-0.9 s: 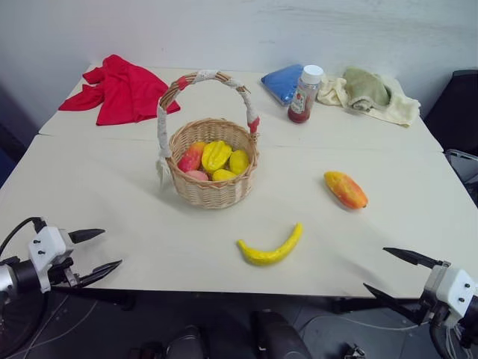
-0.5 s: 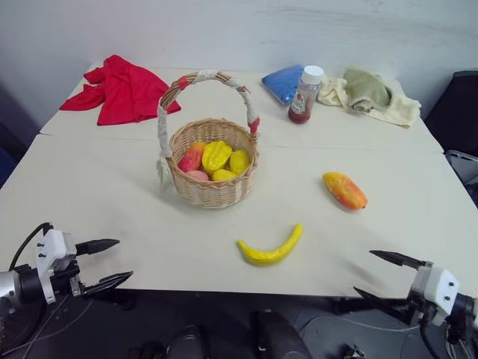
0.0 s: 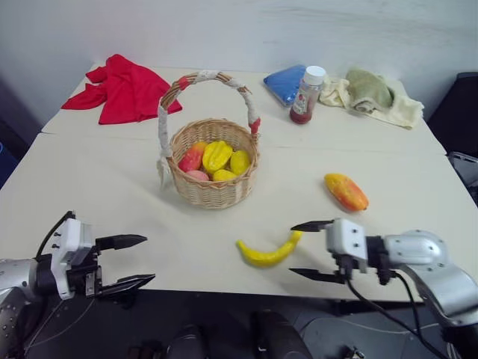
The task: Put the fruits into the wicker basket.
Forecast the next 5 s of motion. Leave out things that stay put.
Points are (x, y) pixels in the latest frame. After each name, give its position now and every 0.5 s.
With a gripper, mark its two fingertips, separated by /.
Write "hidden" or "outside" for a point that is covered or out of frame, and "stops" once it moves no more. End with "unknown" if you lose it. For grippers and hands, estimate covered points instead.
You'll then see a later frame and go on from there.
yellow banana: (271, 251) (267, 254) (222, 172) (211, 162) (213, 163) (216, 162) (216, 162) (216, 162) (212, 162) (206, 164) (194, 169)
orange-yellow papaya: (346, 190) (346, 190) hidden hidden hidden (346, 190) (335, 185) (309, 174) (229, 146) (177, 151) (159, 158)
wicker basket: (211, 153) (211, 153) (211, 153) (211, 153) (211, 153) (211, 153) (210, 152) (208, 151) (203, 150) (194, 150) (183, 154)
left gripper: (148, 238)/(156, 275) (160, 231)/(172, 267) (149, 198)/(170, 227) (144, 203)/(166, 230) (165, 209)/(180, 240) (183, 212)/(193, 246) (180, 210)/(192, 244) (162, 205)/(180, 235) (139, 205)/(162, 230) (131, 199)/(157, 222) (130, 195)/(157, 218)
right gripper: (291, 228)/(288, 268) (270, 249)/(268, 267) (223, 167)/(215, 178) (232, 143)/(220, 177) (342, 204)/(319, 231) (421, 232)/(388, 248) (372, 182)/(346, 201) (316, 166)/(298, 189) (232, 130)/(213, 155) (253, 126)/(239, 151) (233, 124)/(222, 142)

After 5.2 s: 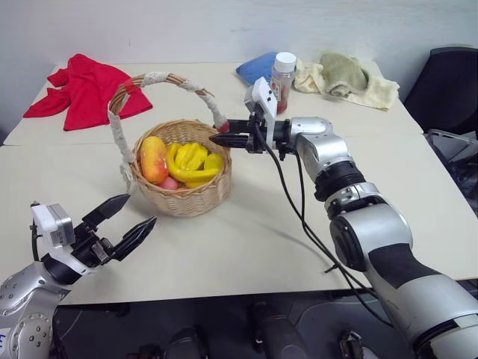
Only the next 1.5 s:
yellow banana: (188, 171) (252, 164) (350, 154) (383, 165)
orange-yellow papaya: (154, 159) (228, 135) (338, 118) (376, 130)
wicker basket: (178, 156) (254, 144) (362, 131) (394, 146)
left gripper: (130, 194)/(157, 217) (158, 186)/(180, 213) (201, 178)/(213, 212) (222, 177)/(230, 215)
right gripper: (218, 123)/(208, 138) (299, 130)/(291, 139) (407, 134)/(399, 139) (435, 153)/(429, 155)

